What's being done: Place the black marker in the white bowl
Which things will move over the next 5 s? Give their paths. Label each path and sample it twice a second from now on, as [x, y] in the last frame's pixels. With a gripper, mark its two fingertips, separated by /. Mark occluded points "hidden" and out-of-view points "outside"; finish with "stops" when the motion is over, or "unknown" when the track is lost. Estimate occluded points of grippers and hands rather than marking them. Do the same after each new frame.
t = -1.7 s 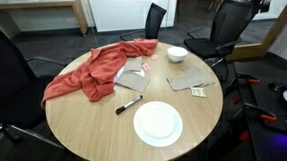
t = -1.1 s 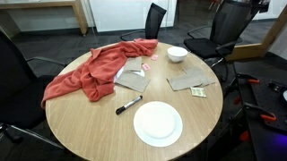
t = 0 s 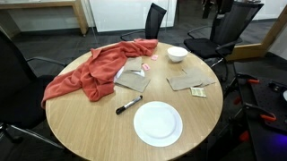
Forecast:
gripper: [204, 18]/[215, 25] [179, 24]/[190, 34] [164, 32]/[174, 43] [163, 32]/[174, 43] [150, 44]/[162, 56] [130, 59]/[142, 72] [126, 72]/[137, 84] [125, 84]/[137, 96] [122, 89]/[134, 101] [118, 93]/[130, 105] [116, 95]/[127, 108]

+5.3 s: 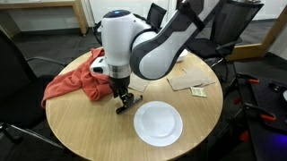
black marker: [129, 105] [126, 101] [122, 94] [120, 73] [133, 52] [152, 39] [165, 31] [168, 30] [171, 27] [175, 23] [179, 23]
gripper: [116, 97]/[126, 108] [119, 103]/[122, 106] [115, 98]/[117, 101] [112, 74]/[113, 77] [125, 51]/[126, 54] [146, 36]/[145, 39] [160, 27]/[158, 29] [162, 27]/[160, 29] [167, 19]/[165, 21] [174, 19]/[171, 21] [178, 19]/[176, 20]

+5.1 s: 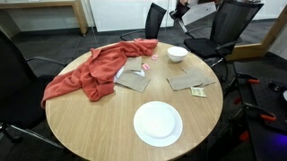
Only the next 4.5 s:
black marker: [179, 24] [181, 29] [180, 33] [178, 35] [176, 37] [173, 41] [172, 44] [172, 45] [173, 47] [174, 48]
gripper: [179, 19]/[176, 21] [183, 25]/[180, 26] [183, 29]/[180, 29] [181, 29]/[178, 29] [178, 33]/[175, 33] [176, 36]/[173, 37] [174, 40]/[171, 40] [175, 41]/[171, 42] [179, 40]/[168, 42] [178, 36]/[164, 38]

